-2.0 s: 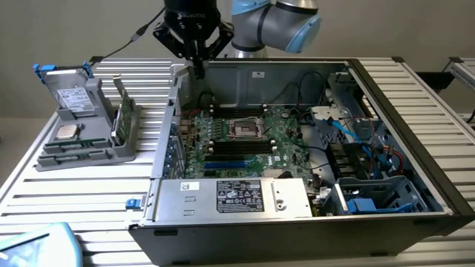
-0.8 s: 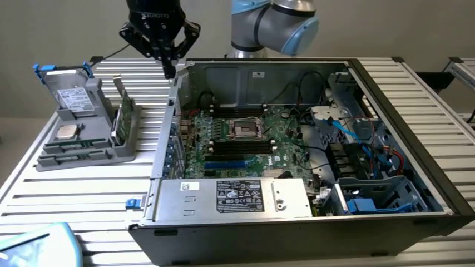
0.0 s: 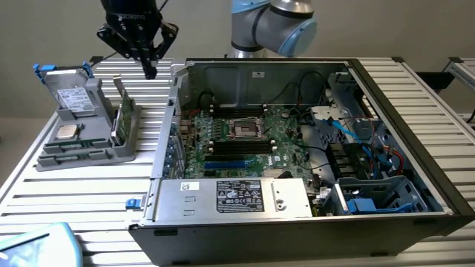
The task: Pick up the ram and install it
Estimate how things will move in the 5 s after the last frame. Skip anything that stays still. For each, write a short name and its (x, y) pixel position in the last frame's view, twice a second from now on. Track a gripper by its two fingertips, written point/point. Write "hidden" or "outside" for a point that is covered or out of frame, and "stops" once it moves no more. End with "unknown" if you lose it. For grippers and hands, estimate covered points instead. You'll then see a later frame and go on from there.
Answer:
gripper: (152, 75)/(152, 75) (141, 75)/(140, 75) (129, 76)/(128, 76) (117, 76)/(116, 76) (106, 76)/(106, 76) (97, 76)/(96, 76) (88, 76)/(88, 76) (83, 76)/(83, 76) (80, 78)/(80, 78) (77, 80)/(77, 80) (74, 82)/(74, 82)

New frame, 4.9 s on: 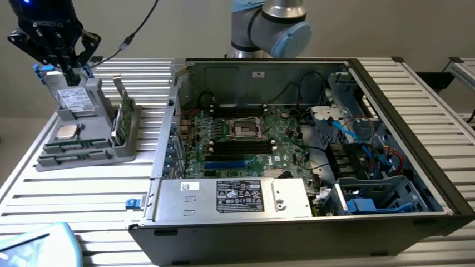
gripper: (75, 82)/(74, 82) (71, 83)/(71, 83) (67, 85)/(66, 85) (62, 87)/(62, 87) (57, 88)/(56, 88) stops

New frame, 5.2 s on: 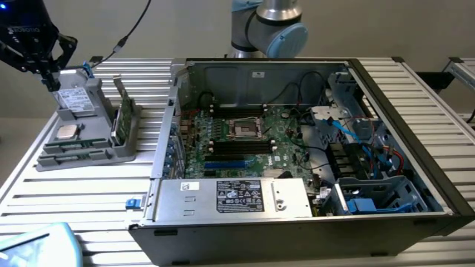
gripper: (55, 87)/(54, 87) (55, 87)/(55, 87) (55, 88)/(55, 88) (56, 88)/(55, 88) (57, 89)/(57, 89) (58, 90)/(58, 90) (59, 91)/(59, 91) (61, 90)/(60, 91) (63, 88)/(63, 88) (65, 86)/(64, 86) (65, 83)/(65, 83)

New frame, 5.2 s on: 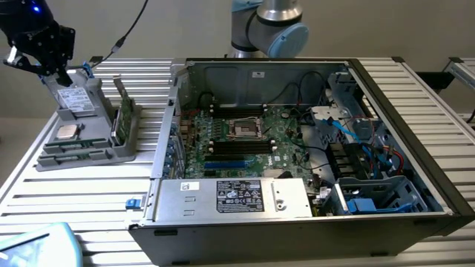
gripper: (65, 82)/(65, 82) (65, 80)/(65, 80) (64, 79)/(64, 79) (62, 79)/(62, 79) (59, 80)/(58, 80) (55, 81)/(55, 81) (52, 84)/(51, 84) (48, 87)/(48, 87) (46, 90)/(46, 90) (47, 92)/(47, 92) (48, 95)/(47, 95)

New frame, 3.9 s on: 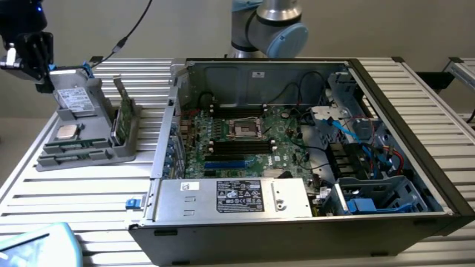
gripper: (46, 89)/(46, 89) (47, 92)/(47, 92) (48, 94)/(48, 94) (49, 96)/(49, 96) (52, 96)/(52, 96) (52, 96)/(52, 96) (52, 96)/(52, 96) (54, 93)/(50, 99) (55, 93)/(49, 101) (59, 91)/(53, 100) (60, 87)/(55, 96)

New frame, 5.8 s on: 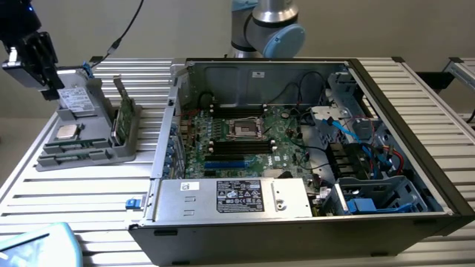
gripper: (57, 87)/(53, 97) (58, 91)/(54, 100) (57, 93)/(53, 103) (54, 96)/(49, 106) (54, 94)/(50, 105) (53, 95)/(49, 106) (53, 99)/(49, 110) (55, 103)/(51, 114) (57, 106)/(53, 118) (59, 110)/(56, 121) (61, 113)/(57, 125)

